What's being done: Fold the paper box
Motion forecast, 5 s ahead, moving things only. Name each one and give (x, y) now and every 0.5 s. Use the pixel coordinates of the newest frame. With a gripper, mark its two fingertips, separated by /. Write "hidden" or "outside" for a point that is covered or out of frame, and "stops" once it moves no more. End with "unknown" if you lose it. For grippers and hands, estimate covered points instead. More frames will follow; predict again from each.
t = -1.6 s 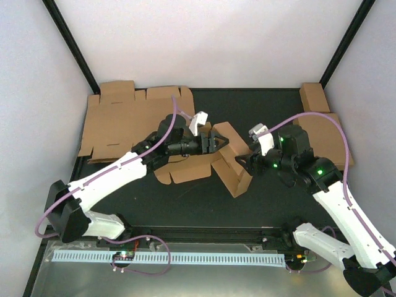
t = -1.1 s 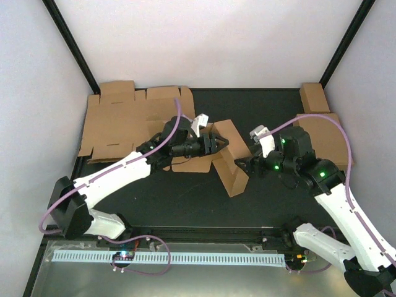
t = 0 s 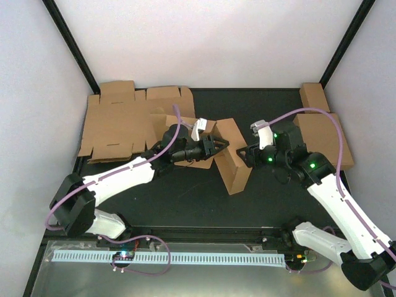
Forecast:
brown cardboard box with lid: (205, 147) (205, 147) (204, 147) (203, 147) (203, 147) (202, 147) (202, 146) (203, 145) (204, 145) (205, 145) (226, 135)
robot's left gripper: (223, 147)/(228, 144) (227, 145)/(231, 140) (231, 142)/(231, 142) (234, 150)/(237, 143) (236, 150)/(238, 145) (232, 146)/(233, 142) (233, 145)/(233, 144) (220, 148)/(226, 141) (169, 151)/(183, 150) (154, 153)/(172, 153) (154, 147)/(173, 148)
robot's right gripper: (237, 152)/(248, 148) (234, 154)/(244, 149) (232, 155)/(242, 150) (231, 154)/(240, 150) (230, 155)/(240, 150) (230, 155)/(240, 150) (230, 156)/(241, 151) (229, 155)/(248, 147) (224, 143)/(248, 135) (223, 144)/(247, 138) (260, 137)/(273, 141)

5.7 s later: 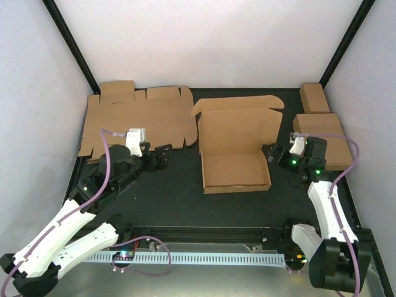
brown cardboard box with lid: (237, 143) (236, 142) (236, 142) (236, 142) (226, 140) (215, 141) (210, 144) (212, 146) (216, 146) (222, 143) (222, 141)
robot's left gripper: (150, 144)/(171, 146) (155, 140)/(177, 144) (171, 138)/(190, 143) (189, 126)/(202, 129) (195, 122)/(195, 122) (172, 128)/(173, 128) (170, 134)/(171, 135) (173, 138)/(174, 138) (176, 134)/(176, 134) (183, 125)/(183, 125) (185, 121)/(185, 121)
robot's right gripper: (262, 148)/(278, 155) (271, 143)/(289, 149) (274, 135)/(292, 141) (272, 134)/(290, 139) (272, 134)/(290, 139) (269, 130)/(287, 133) (258, 123)/(277, 120) (252, 117)/(270, 114) (234, 123)/(254, 112) (199, 137)/(207, 109) (190, 144)/(194, 119)

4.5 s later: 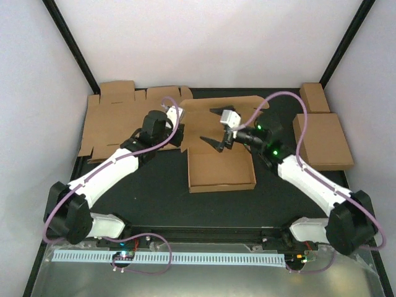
brown cardboard box with lid: (222, 143) (222, 141) (224, 143) (223, 145) (219, 146) (212, 150) (211, 151) (211, 151) (209, 152) stops
robot's left gripper: (182, 125)/(183, 126) (185, 121)/(185, 121) (185, 124)/(185, 124) (182, 127)/(183, 128) (178, 131)/(178, 131) (170, 137)/(171, 137) (169, 138)/(169, 138) (169, 138)/(169, 138) (168, 138)/(168, 138) (164, 140)/(164, 140) (164, 140)/(164, 140)
robot's right gripper: (201, 137)/(211, 111) (189, 143)/(193, 118) (195, 159)/(198, 132) (191, 165)/(195, 139) (198, 166)/(205, 139) (195, 162)/(203, 136) (191, 163)/(198, 137) (188, 165)/(194, 139) (188, 164)/(194, 139) (187, 166)/(192, 140) (186, 162)/(191, 136)

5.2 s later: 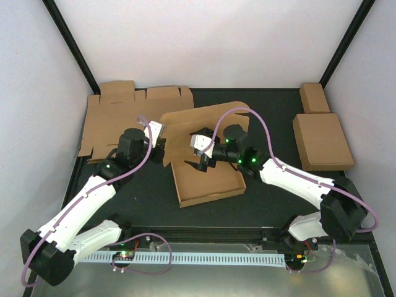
robot's right gripper: (185, 161)/(191, 135) (184, 162)/(189, 135) (199, 158)/(209, 132) (187, 160)/(193, 134) (195, 167)/(203, 141) (190, 163)/(196, 137) (196, 164)/(204, 137) (231, 136)/(250, 120) (247, 126)/(264, 118) (245, 119)/(254, 114) (243, 123)/(246, 121)

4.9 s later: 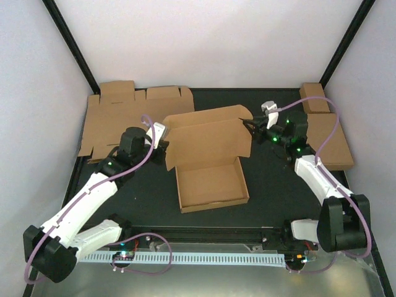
brown cardboard box with lid: (210, 157) (206, 160) (201, 154) (202, 152) (202, 150) (206, 149) (209, 148) stops
robot's left gripper: (168, 143)/(168, 143) (166, 143)/(166, 143) (162, 136)/(162, 136) (163, 128)/(163, 128) (166, 134)/(166, 134) (168, 135)/(169, 135) (162, 133)/(173, 136) (145, 139)/(168, 142) (148, 142)/(170, 146) (154, 143)/(174, 146) (156, 143)/(174, 146)
robot's right gripper: (244, 122)/(247, 119) (242, 129)/(242, 129) (237, 126)/(237, 126) (236, 118)/(236, 118) (232, 125)/(237, 124) (239, 132)/(261, 127) (247, 137)/(267, 132) (249, 140)/(270, 135) (245, 139)/(265, 134) stops

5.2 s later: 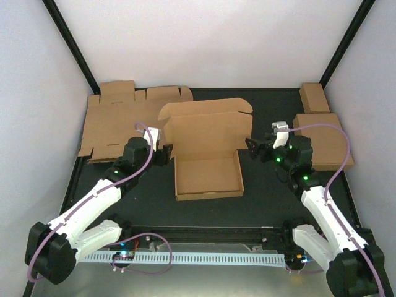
brown cardboard box with lid: (209, 147) (209, 147) (209, 147) (208, 149) (207, 155) (208, 163) (208, 165) (209, 165) (209, 163) (210, 144) (210, 149)
robot's left gripper: (158, 143)/(172, 146) (160, 140)/(173, 142) (162, 132)/(175, 135) (166, 132)/(173, 133) (170, 134)/(171, 135) (171, 142)/(171, 142) (170, 144)/(170, 144) (170, 144)/(170, 144) (172, 146)/(172, 146) (170, 130)/(170, 130) (174, 134)/(174, 134)
robot's right gripper: (246, 139)/(265, 135) (250, 127)/(264, 125) (243, 123)/(256, 120) (237, 126)/(246, 123) (235, 134)/(243, 129) (236, 143)/(243, 140) (242, 145)/(252, 142) (245, 147)/(248, 146) (245, 144)/(246, 144) (246, 125)/(246, 125) (243, 129)/(243, 129)

